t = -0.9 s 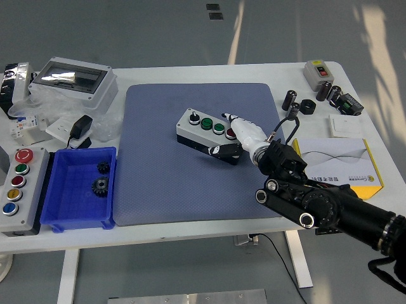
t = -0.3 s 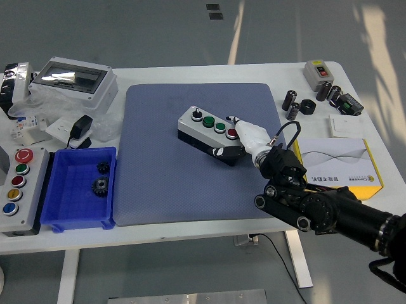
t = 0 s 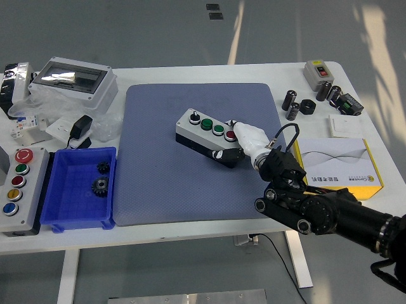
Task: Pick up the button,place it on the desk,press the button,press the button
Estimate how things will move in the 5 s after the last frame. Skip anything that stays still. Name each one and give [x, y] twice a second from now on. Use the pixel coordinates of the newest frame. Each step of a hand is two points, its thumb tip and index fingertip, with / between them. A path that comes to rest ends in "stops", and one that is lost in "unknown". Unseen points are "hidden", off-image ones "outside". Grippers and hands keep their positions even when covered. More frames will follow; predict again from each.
grey four-button control box: [209, 137] [200, 134] [190, 137] [188, 146] [195, 161] [200, 168] [202, 166] [203, 167] [201, 169] stops
white and black robot hand: [208, 153]/[225, 123] [201, 151]/[216, 118] [195, 158]/[200, 118] [196, 167]/[197, 125] [203, 178]/[203, 140] [207, 184]/[207, 147] [208, 183]/[209, 146] [210, 184]/[210, 147] [209, 182]/[207, 148] [214, 185]/[204, 149] [216, 182]/[206, 143]

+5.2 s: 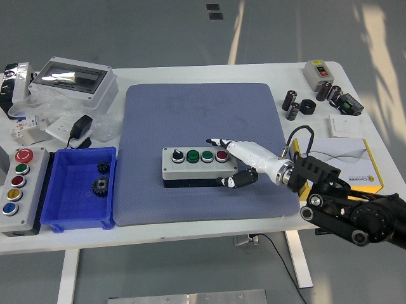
white and black robot hand: [216, 181]/[206, 141] [218, 175]/[207, 139] [245, 145]/[237, 106] [244, 166]/[230, 134] [241, 159]/[229, 153] [234, 159]/[223, 153] [233, 154]/[222, 147] [257, 130]/[248, 121] [324, 115]/[334, 97] [359, 101]/[353, 88] [378, 91]/[356, 87]

